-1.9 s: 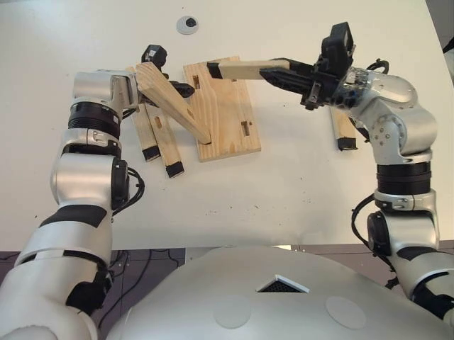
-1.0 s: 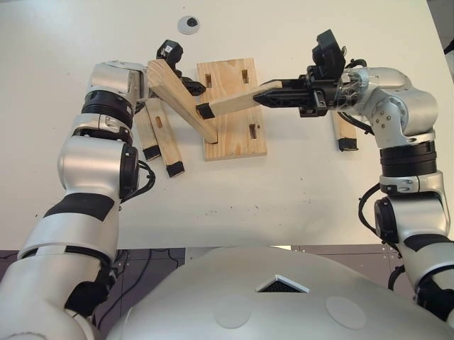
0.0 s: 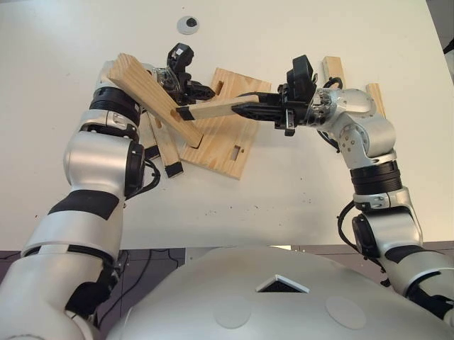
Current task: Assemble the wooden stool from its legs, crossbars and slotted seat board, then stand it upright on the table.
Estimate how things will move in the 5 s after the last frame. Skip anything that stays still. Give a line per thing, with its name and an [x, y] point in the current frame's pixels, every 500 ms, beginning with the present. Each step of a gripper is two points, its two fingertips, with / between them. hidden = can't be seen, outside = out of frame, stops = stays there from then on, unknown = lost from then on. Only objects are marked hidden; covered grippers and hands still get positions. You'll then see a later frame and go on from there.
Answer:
slotted wooden seat board: [226, 122] [222, 123] [219, 122] [218, 122] [213, 122] [212, 118] [211, 118] [219, 119] stops
wooden leg with taped end: [155, 100] [150, 99] [147, 99] [146, 99] [141, 100] [143, 102] [142, 103] [149, 102] stops
wooden crossbar with taped end: [218, 108] [211, 111] [208, 113] [204, 115] [198, 125] [199, 121] [197, 120] [201, 124] stops
left gripper: [215, 95]/[214, 92] [211, 95]/[211, 92] [209, 95]/[208, 92] [208, 95]/[207, 92] [202, 93]/[201, 91] [200, 90]/[199, 87] [199, 89]/[198, 86] [209, 88]/[208, 85] [211, 90]/[210, 87] [195, 71]/[194, 68] [180, 52]/[178, 48]
right gripper: [231, 108]/[237, 96] [226, 113]/[231, 102] [222, 116]/[226, 106] [218, 119]/[223, 108] [212, 135]/[218, 124] [211, 129]/[216, 117] [209, 127]/[215, 115] [194, 137]/[195, 115] [194, 132]/[195, 110] [214, 123]/[216, 109] [235, 115]/[237, 107]

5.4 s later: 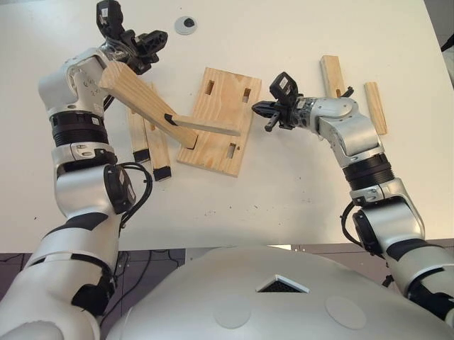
slotted wooden seat board: [220, 121] [220, 121] [221, 117] [225, 109] stops
wooden leg with taped end: [148, 103] [148, 103] [153, 98] [161, 91] stops
wooden crossbar with taped end: [203, 125] [203, 125] [208, 118] [215, 109] stops
wooden leg with taped end: [135, 115] [135, 115] [135, 115] [135, 115] [135, 115] [131, 115] [124, 113] [119, 113] hidden hidden [236, 7]
left gripper: [167, 37]/[165, 33] [166, 43]/[163, 39] [168, 49]/[165, 44] [173, 53]/[170, 49] [152, 82]/[149, 78] [135, 103]/[127, 101] [131, 108]/[115, 108] [129, 111]/[108, 112] outside outside outside
right gripper: [252, 108]/[253, 106] [246, 100]/[247, 96] [245, 87]/[247, 83] [243, 64]/[246, 61] [280, 30]/[284, 28] [307, 13]/[314, 12] [310, 10]/[317, 10] [311, 8]/[319, 8] outside outside outside

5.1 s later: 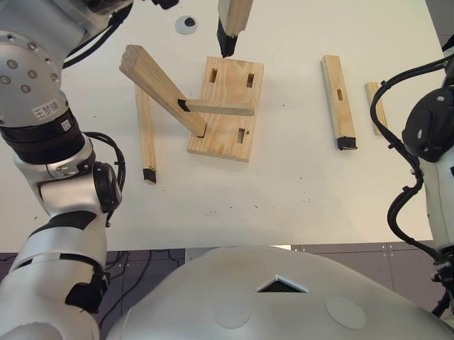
slotted wooden seat board: [226, 108] [226, 108] [226, 108] [226, 108] [226, 108] [226, 107] [222, 101] [226, 96] [232, 92] stops
wooden leg with taped end: [162, 90] [162, 90] [162, 90] [162, 90] [162, 90] [162, 88] [158, 80] [165, 74] [176, 71] [179, 68] [180, 67]
wooden crossbar with taped end: [216, 107] [216, 107] [216, 107] [216, 107] [216, 107] [215, 105] [211, 96] [217, 90] [227, 85] [229, 82] [231, 81]
wooden leg with taped end: [236, 7] [238, 8] [240, 8] [256, 16] [297, 60] [285, 84] [276, 81] [274, 78] [277, 75] [279, 72] [279, 71]
left gripper: outside outside outside outside outside outside outside outside outside [225, 59]/[214, 16] [238, 72]/[228, 34]
right gripper: outside outside outside outside [284, 15]/[291, 6] [271, 50]/[276, 32] [253, 62]/[257, 37] [246, 71]/[249, 42] [247, 72]/[250, 44] [250, 66]/[254, 39] [251, 63]/[255, 38]

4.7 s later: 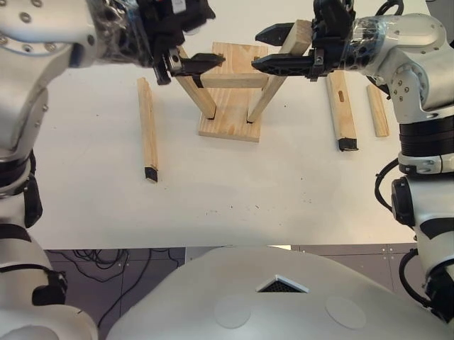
slotted wooden seat board: [233, 91] [233, 91] [233, 91] [233, 91] [233, 91] [233, 91] [229, 86] [230, 80] [230, 76] [227, 78] [235, 86]
wooden leg with taped end: [180, 67] [180, 67] [180, 67] [180, 67] [180, 66] [179, 64] [171, 67] [177, 64] [194, 51] [188, 45] [181, 46]
wooden crossbar with taped end: [231, 81] [231, 81] [231, 80] [231, 79] [230, 81] [228, 83] [220, 78] [226, 72] [239, 64] [232, 64] [220, 67]
wooden leg with taped end: [279, 71] [279, 71] [279, 70] [279, 70] [278, 71] [276, 72] [267, 62] [272, 53] [286, 50] [279, 55] [257, 68]
left gripper: [225, 59]/[214, 16] [248, 80]/[238, 47] [244, 72]/[236, 50] [240, 64]/[235, 53] outside outside outside outside [137, 35]/[131, 34] [188, 78]/[184, 75] [192, 103]/[189, 99]
right gripper: [251, 64]/[255, 38] [250, 63]/[254, 38] [251, 62]/[254, 37] [251, 60]/[255, 36] [249, 63]/[252, 38] [247, 67]/[250, 42] outside outside [298, 46]/[305, 36] [279, 58]/[283, 51] [255, 59]/[257, 55]

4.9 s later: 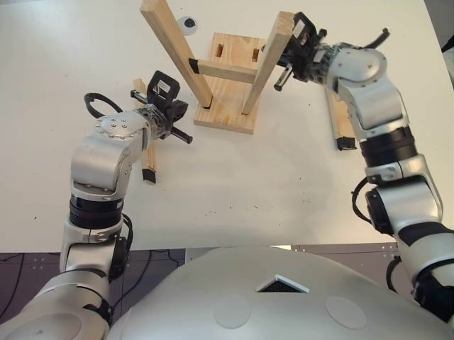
slotted wooden seat board: [231, 82] [252, 101] [246, 95] [243, 96] [237, 115] [246, 144] [240, 136] [229, 122] [218, 108] [214, 103] [214, 103]
wooden leg with taped end: [176, 50] [199, 30] [196, 25] [199, 23] [231, 27] [278, 47] [269, 41] [254, 32] [239, 23] [233, 19] [233, 19]
wooden crossbar with taped end: [223, 70] [208, 55] [201, 49] [200, 48] [208, 53] [236, 72] [228, 62] [216, 46] [204, 29] [199, 23] [199, 23]
wooden leg with taped end: [268, 62] [213, 92] [200, 79] [194, 75] [175, 62] [190, 67] [185, 59] [177, 46] [169, 33] [165, 28] [165, 28]
left gripper: [187, 106]/[184, 102] [211, 92]/[209, 88] [167, 64]/[164, 60] [205, 128]/[203, 125] [199, 116]/[197, 113] [170, 81]/[166, 77] [149, 72]/[145, 68] [151, 87]/[147, 83] [153, 102]/[150, 98] [124, 102]/[120, 99] [74, 93]/[69, 91]
right gripper: [262, 50]/[265, 46] [223, 95]/[223, 91] [264, 66]/[266, 62] [264, 77]/[266, 74] [245, 136]/[245, 132] [262, 166]/[262, 163] [274, 153]/[275, 150] [264, 135]/[265, 132] [254, 116]/[256, 114] [290, 105]/[292, 102] [356, 99]/[359, 95]

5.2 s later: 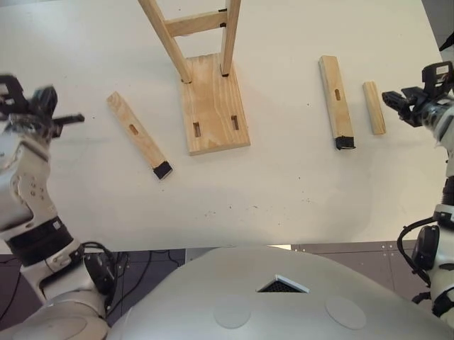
plain wooden crossbar: [377, 108] [375, 110] [366, 100] [349, 3] hidden hidden hidden [114, 84] [113, 90] [112, 96] [111, 101]
left gripper: [55, 89]/[48, 87] [108, 142]/[104, 138] [121, 100]/[116, 97] outside outside outside outside [104, 67]/[96, 70] [103, 73]/[95, 76] [102, 79]/[94, 83] [101, 84]/[94, 88]
right gripper: [382, 97]/[386, 92] [372, 130]/[383, 125] [364, 118]/[376, 113] [339, 6]/[360, 0] outside outside [203, 6]/[259, 0] [293, 0]/[358, 0] [291, 4]/[355, 0] [289, 8]/[352, 0] [288, 11]/[349, 0]

